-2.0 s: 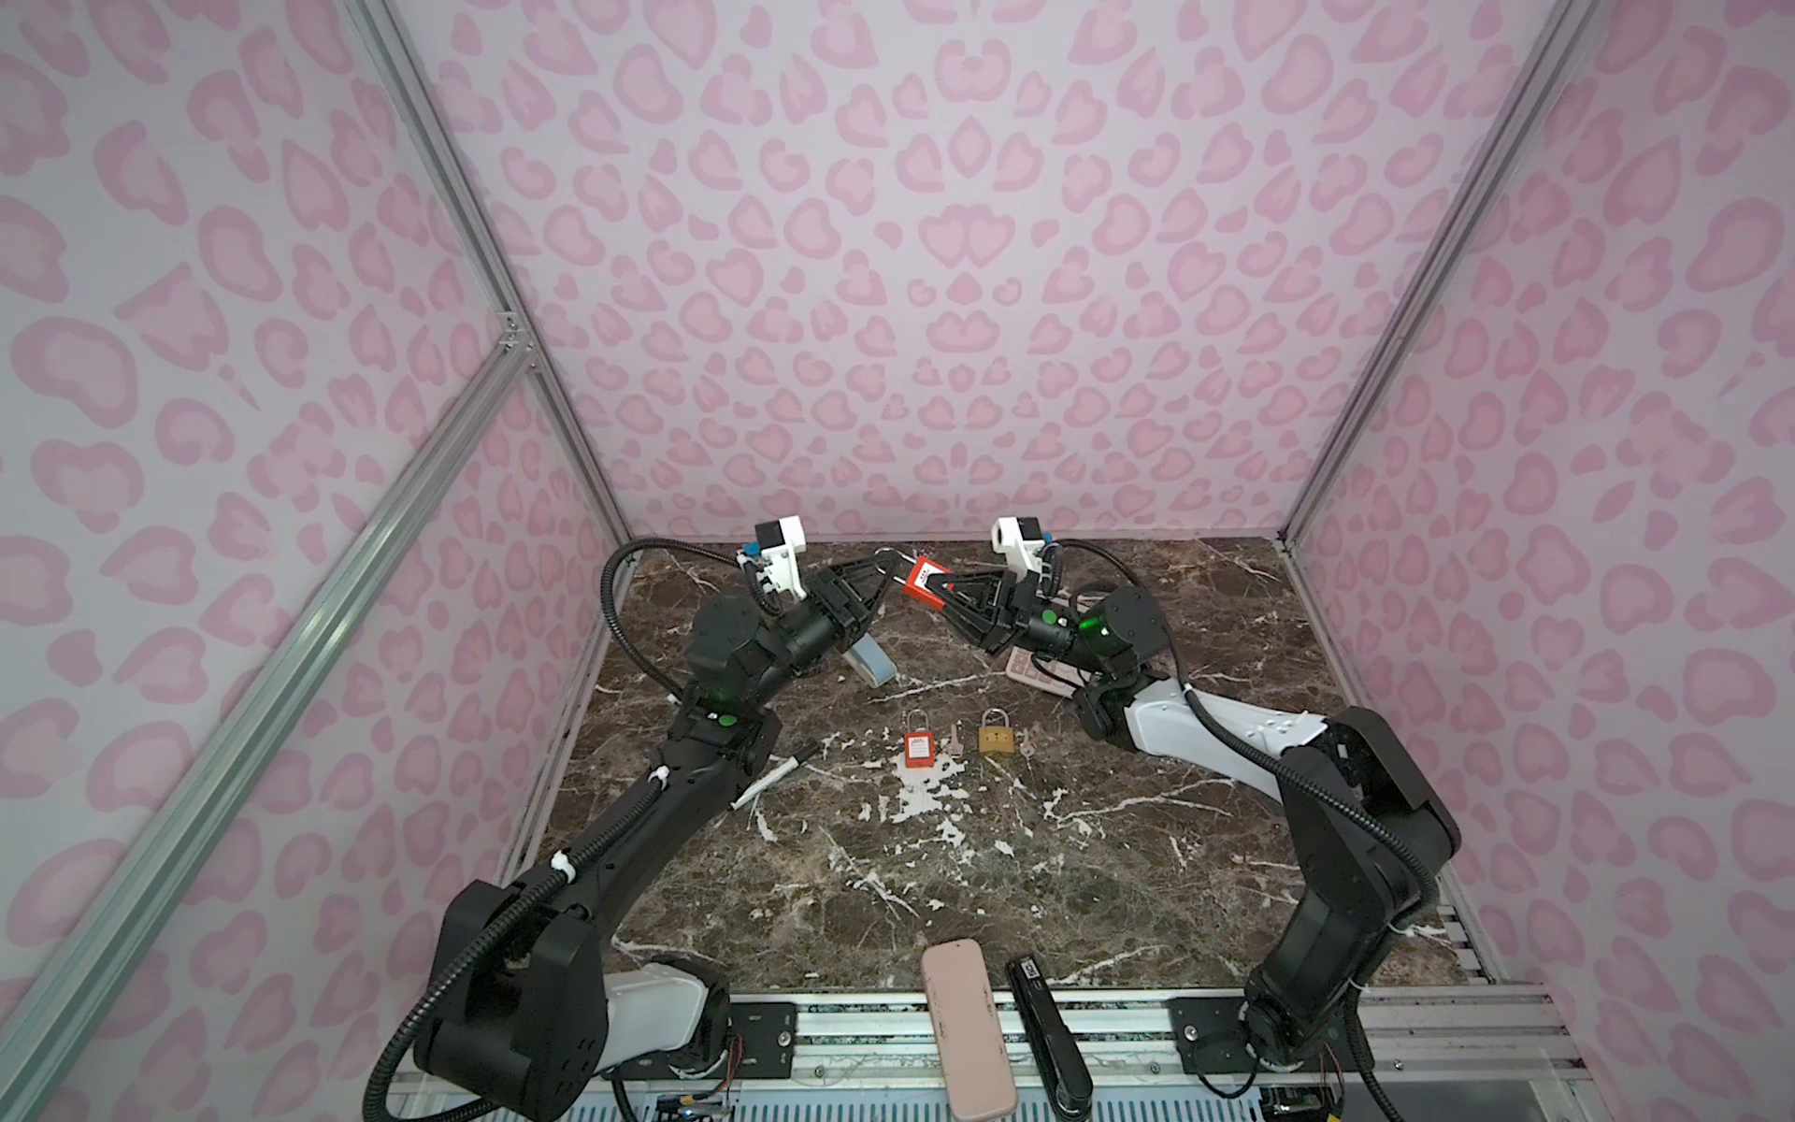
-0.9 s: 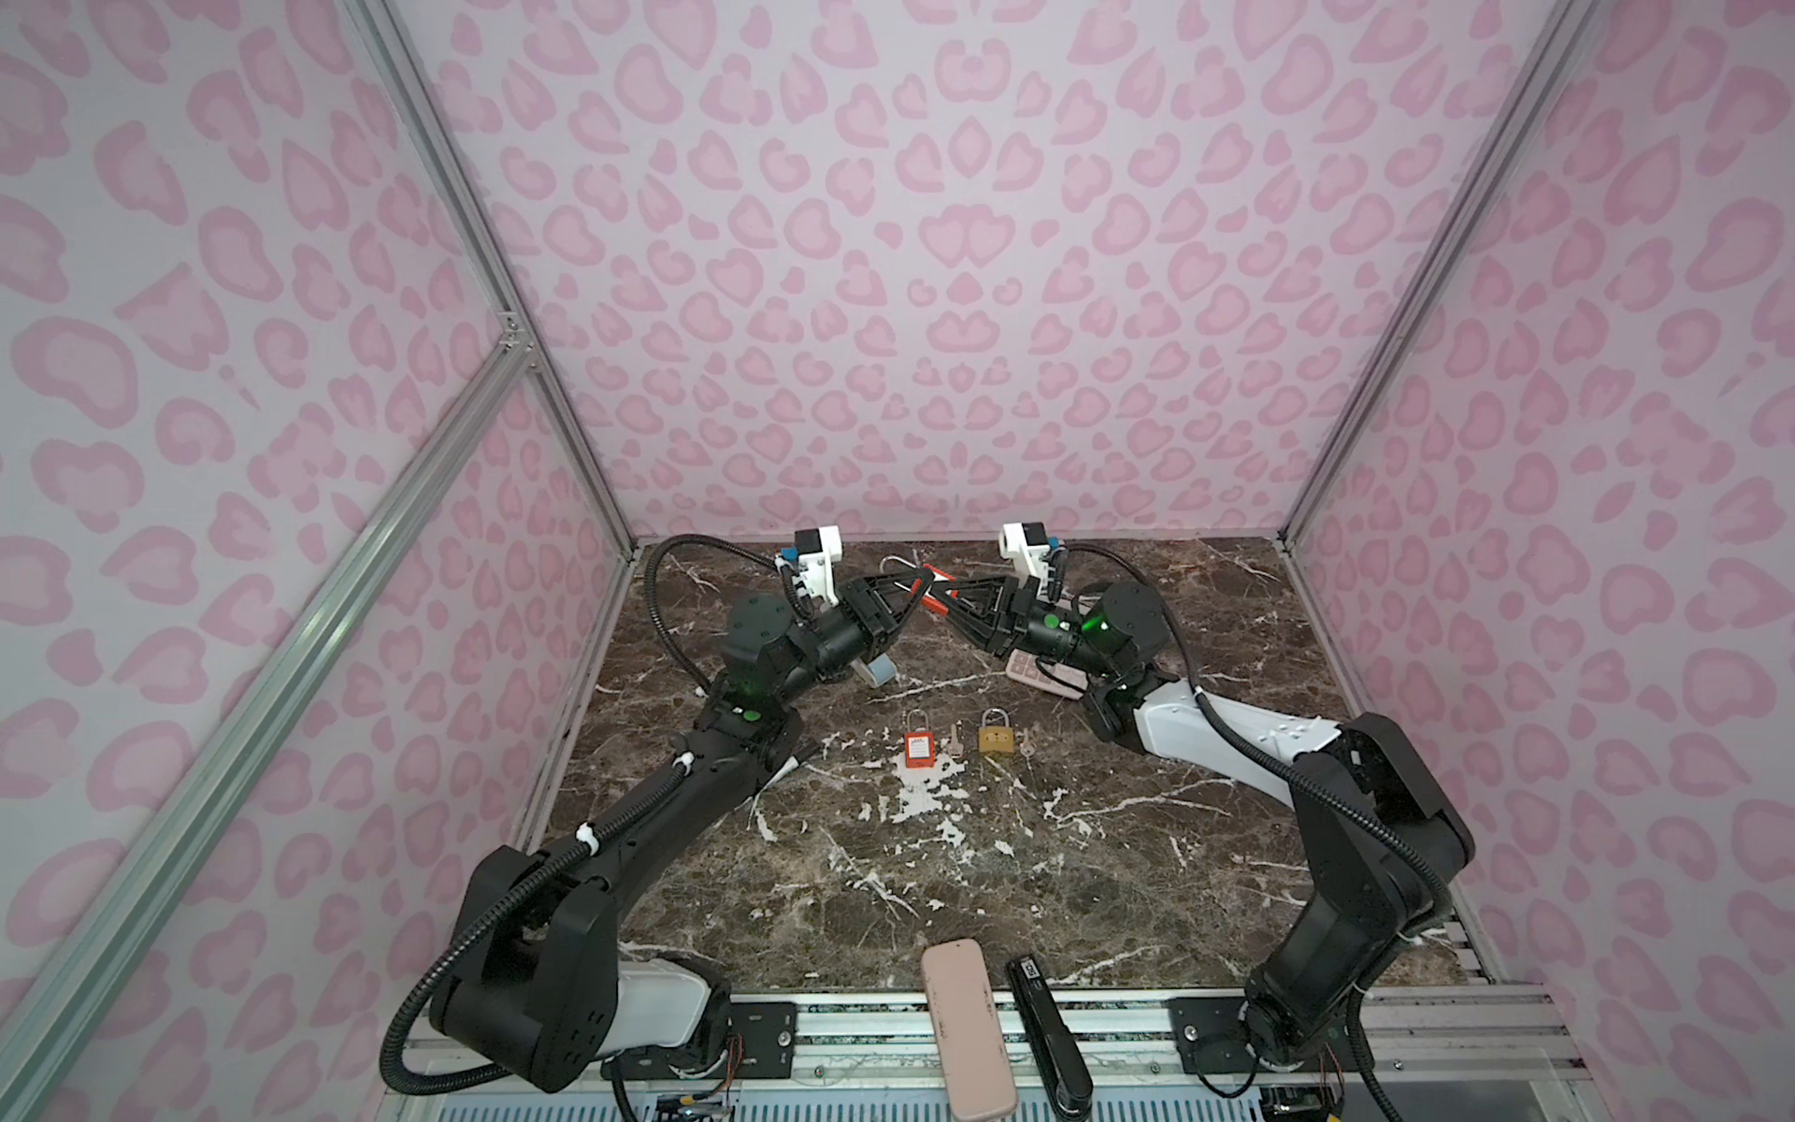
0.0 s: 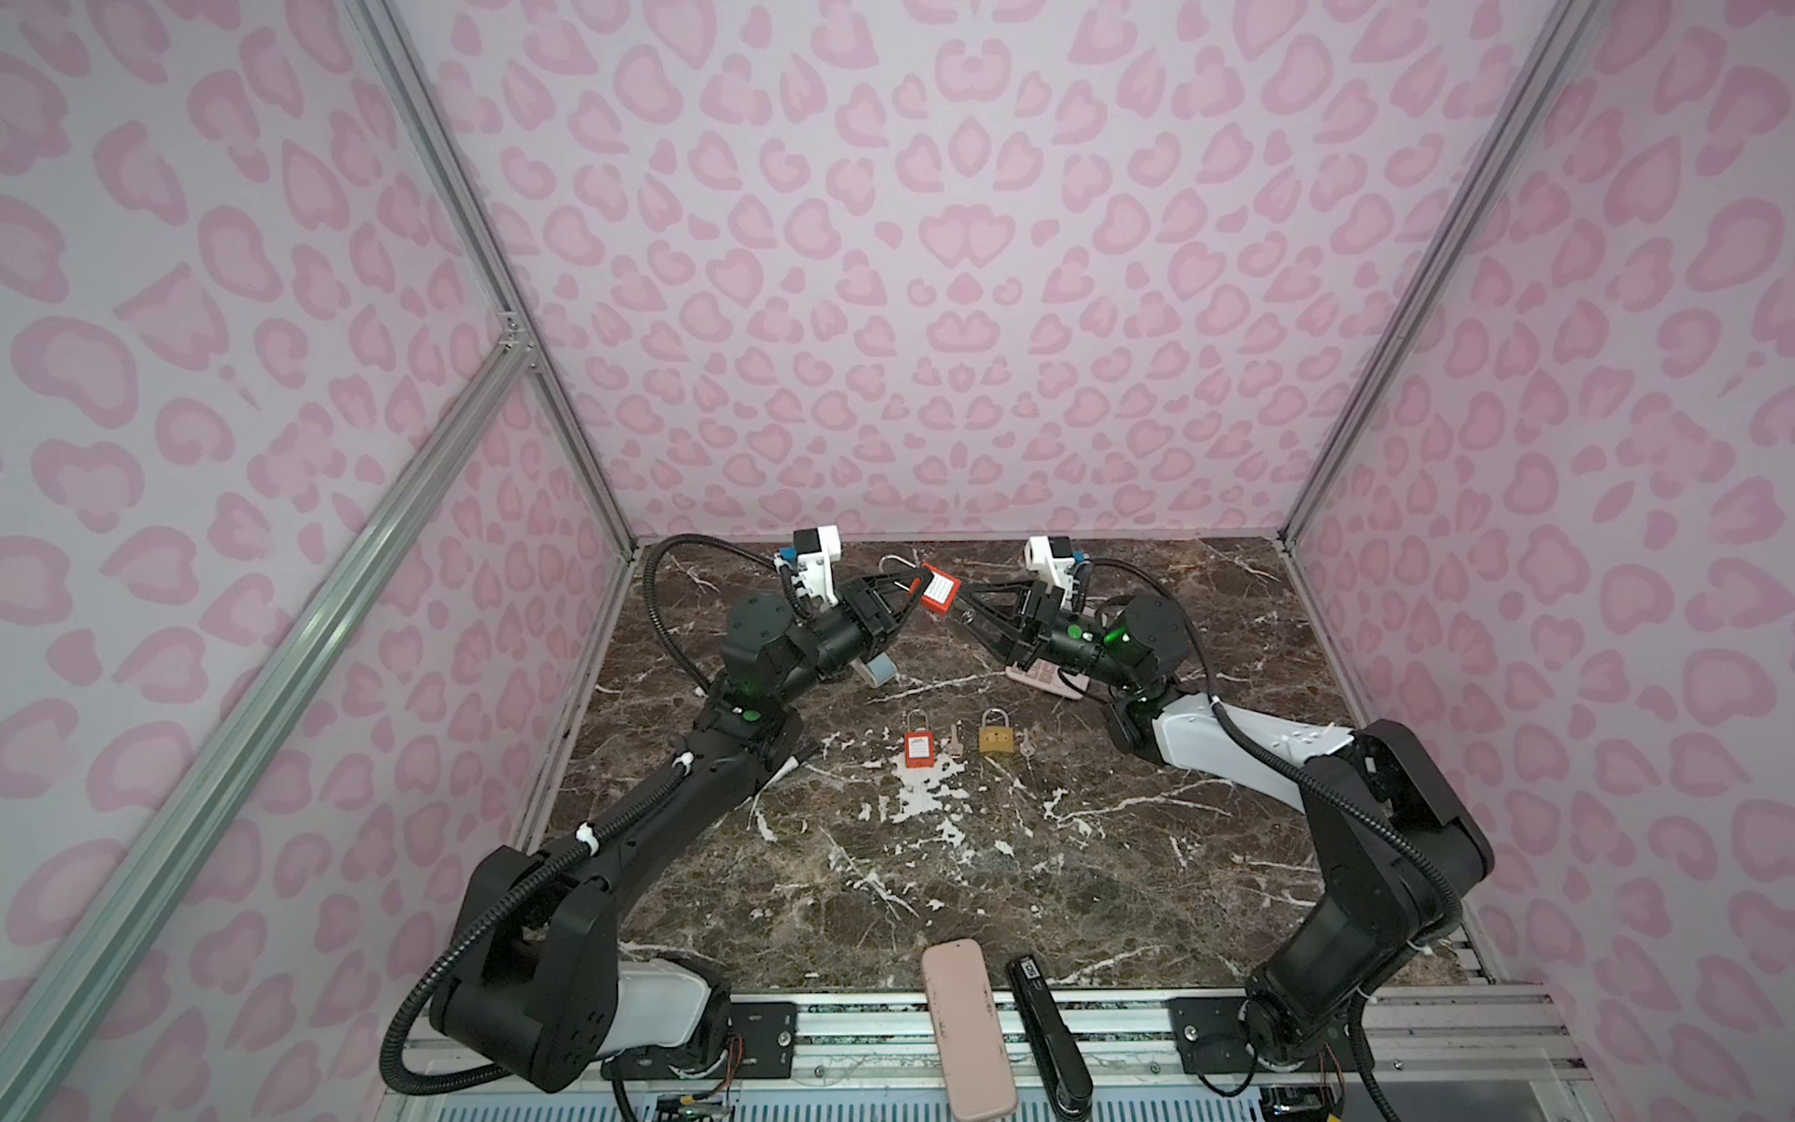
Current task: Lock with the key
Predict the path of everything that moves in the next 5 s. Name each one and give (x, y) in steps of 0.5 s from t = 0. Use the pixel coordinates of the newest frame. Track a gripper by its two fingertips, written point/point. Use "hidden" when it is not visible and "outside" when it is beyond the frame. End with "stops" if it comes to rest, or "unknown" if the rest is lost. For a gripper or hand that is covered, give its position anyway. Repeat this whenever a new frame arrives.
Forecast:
small silver key: (962, 606) (959, 603) (959, 603) (959, 603) (956, 600) (956, 606) (950, 617) (947, 626) (953, 626) (960, 626) (1001, 625)
robot's right gripper: (960, 591)/(954, 609) (955, 607)/(950, 624) (956, 596)/(949, 613) (951, 585)/(943, 601) (950, 599)/(948, 603) (949, 610)/(949, 611) (947, 622)/(947, 623) (941, 628)/(941, 629) (946, 631)/(946, 632) (957, 633)/(957, 634) (1000, 626)/(1000, 626)

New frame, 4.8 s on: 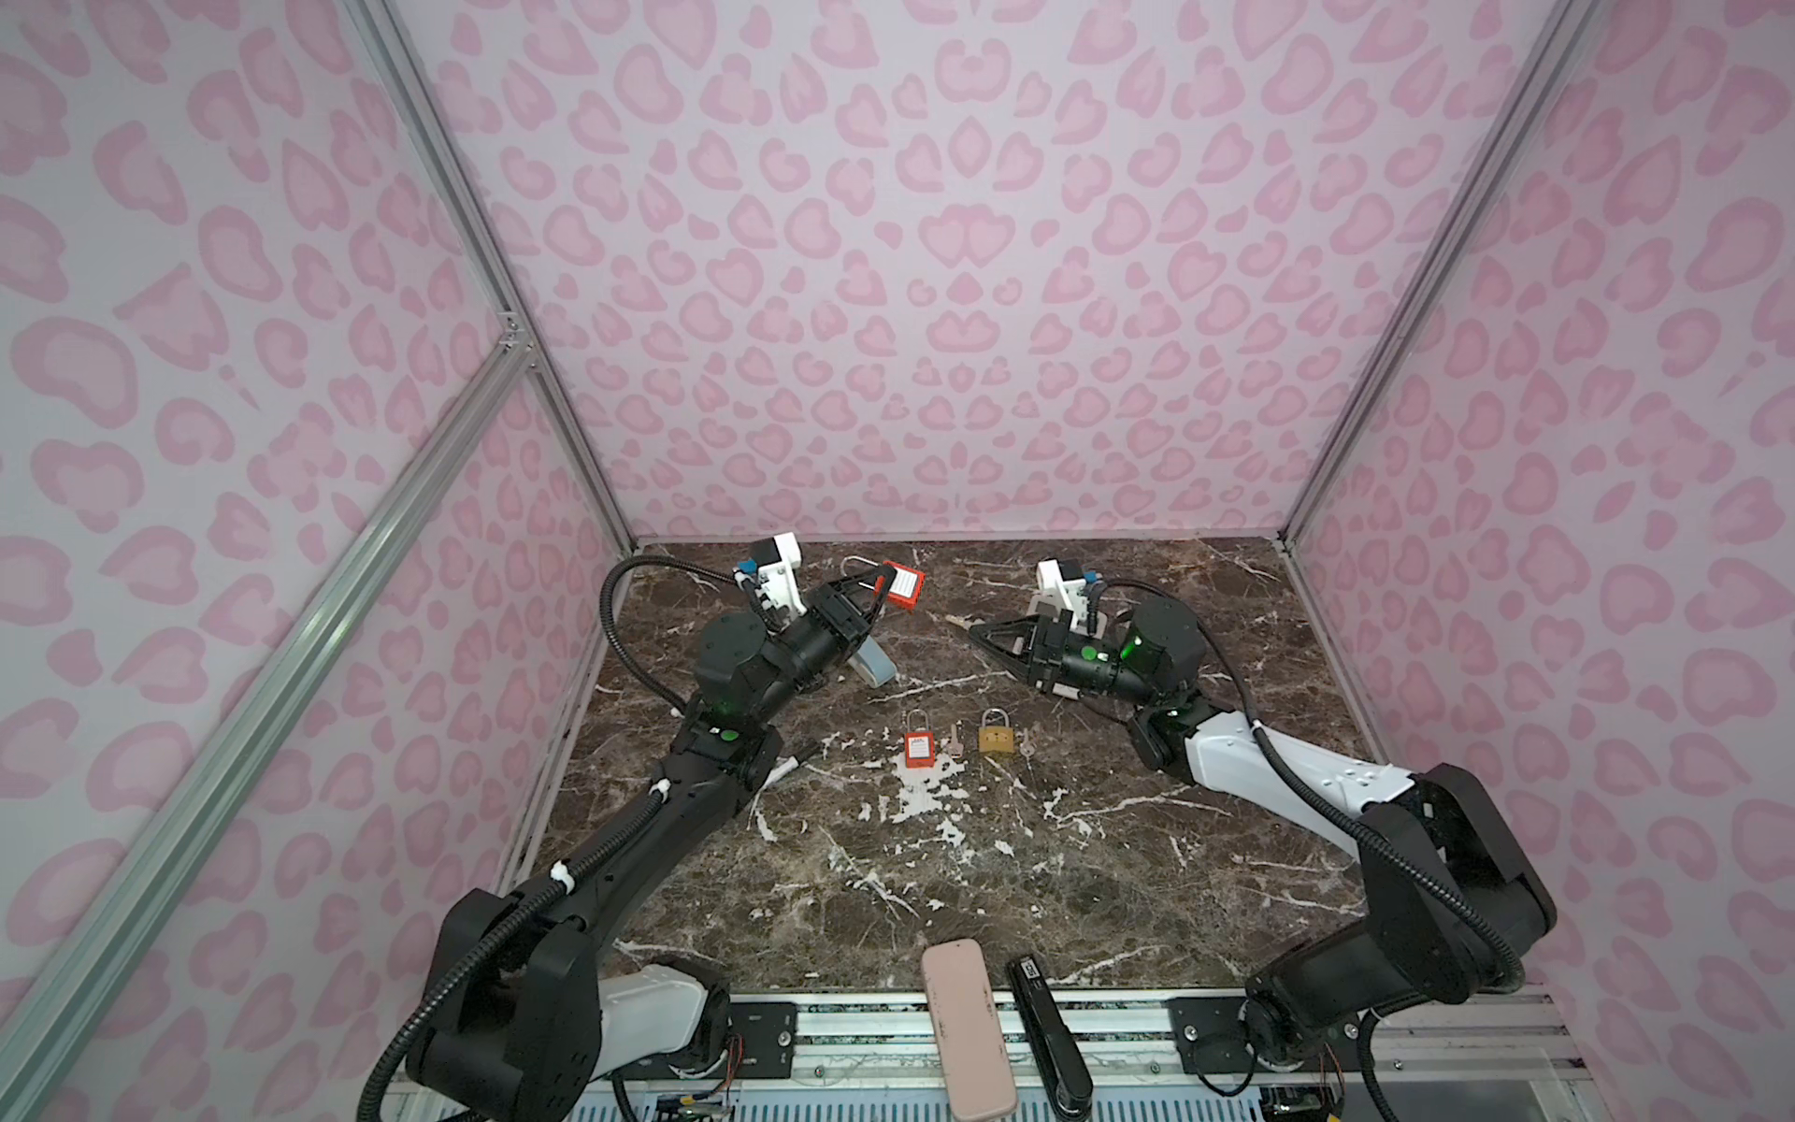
red padlock: (897, 583) (970, 654) (1046, 721) stops
small silver key: (965, 628) (1055, 620) (1125, 640) (1119, 648) (1122, 650) (1123, 655) (1112, 679) (1102, 702) (1090, 725) stops
robot's left gripper: (889, 576)/(893, 570) (968, 647)/(975, 640) (1048, 710)/(1057, 705) (1059, 734)/(1069, 730) (1055, 734)/(1070, 728) (1048, 726)/(1070, 719) (1040, 717)/(1065, 708) (1030, 688)/(1055, 678) (988, 688)/(1013, 677) stops
robot's right gripper: (971, 632)/(971, 632) (1060, 623)/(1060, 624) (1124, 642)/(1125, 643) (1128, 654)/(1128, 654) (1130, 655)/(1130, 656) (1132, 657)/(1132, 658) (1130, 662)/(1131, 663) (1116, 701)/(1116, 702) (1094, 732)/(1094, 733) stops

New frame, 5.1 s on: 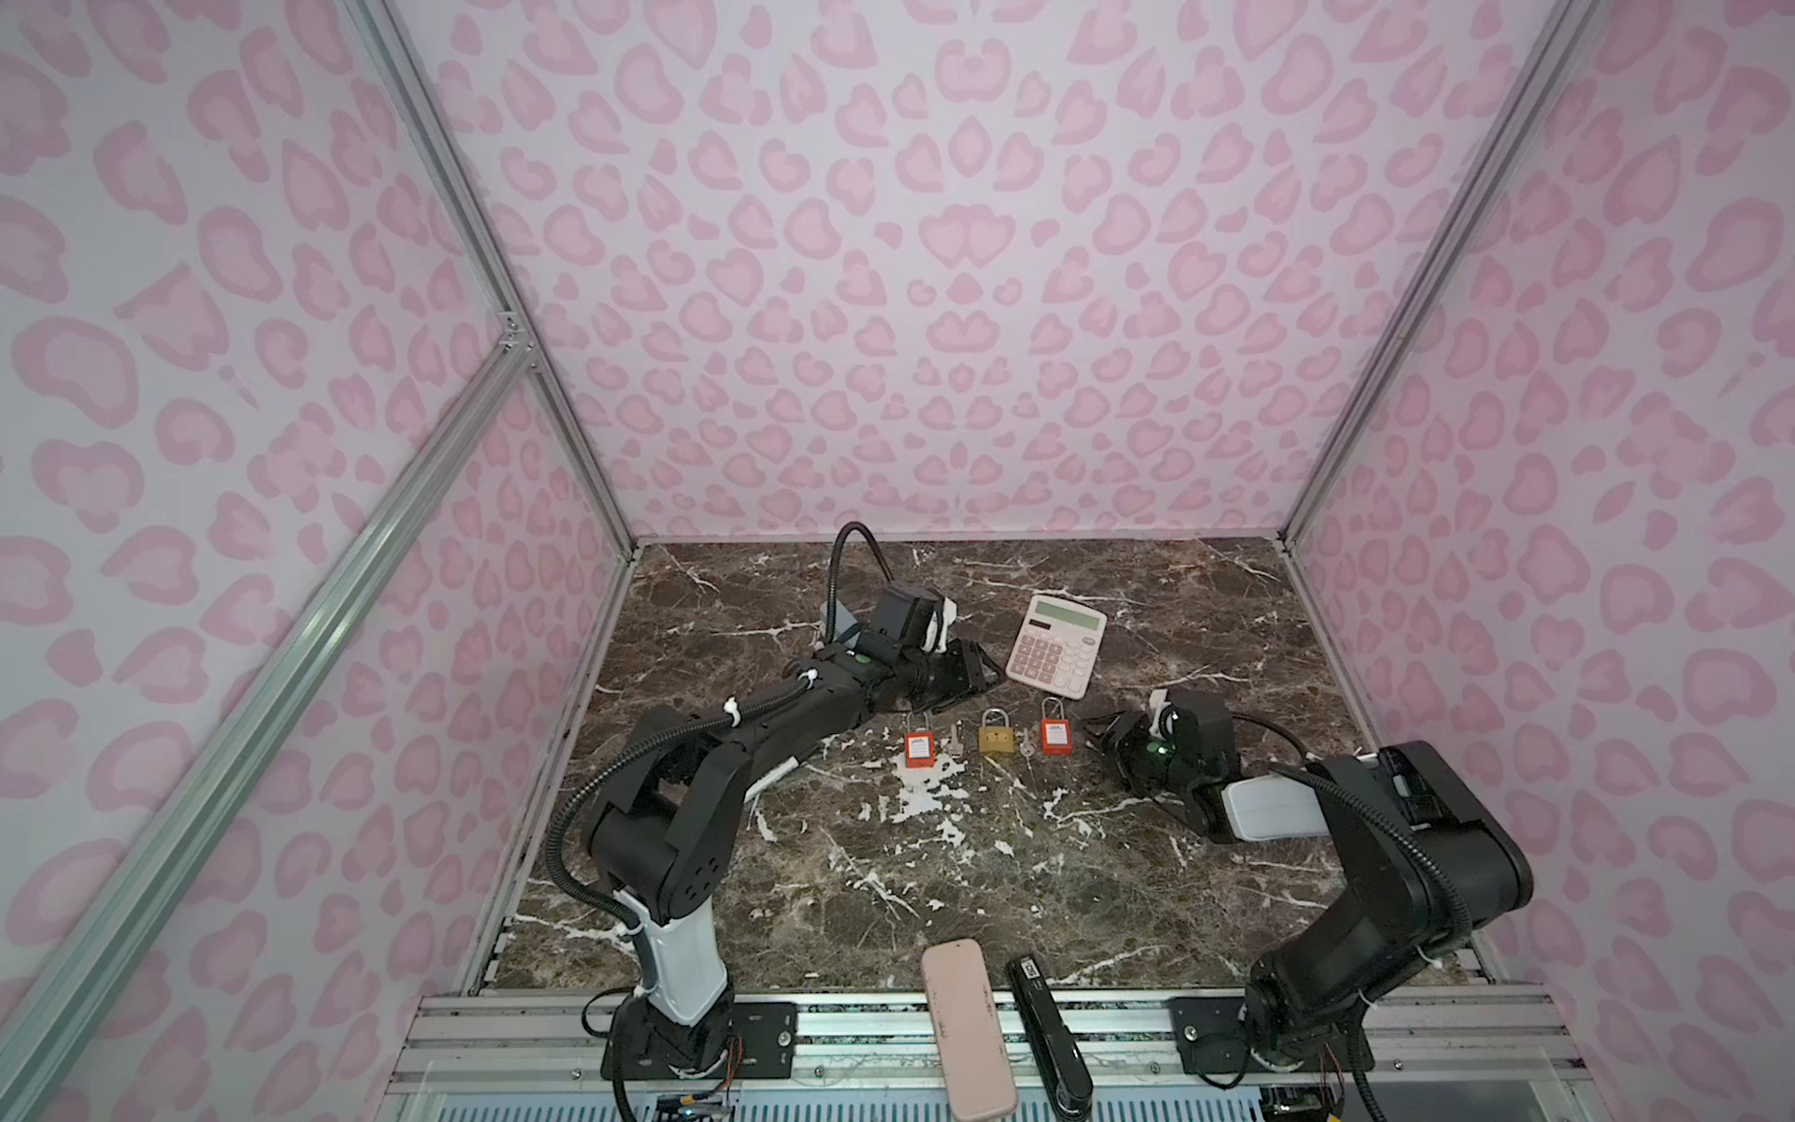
robot's left gripper: (981, 688)/(1007, 677) (980, 691)/(1005, 680) (979, 690)/(1004, 679) (979, 688)/(1004, 677) (979, 688)/(1004, 677) (978, 687)/(1003, 676) (905, 651)/(952, 625) (617, 631)/(692, 596) (652, 715)/(723, 692) (675, 712)/(743, 698) (678, 692)/(746, 680)
robot's right gripper: (1079, 725)/(1089, 746) (1070, 727)/(1096, 753) (1067, 739)/(1099, 760) (1064, 750)/(1092, 775) (1056, 747)/(1079, 773) (1059, 732)/(1079, 759) (1111, 682)/(1141, 717) (1180, 649)/(1241, 670) (1217, 659)/(1293, 674) (1230, 657)/(1304, 674) (1228, 648)/(1302, 663)

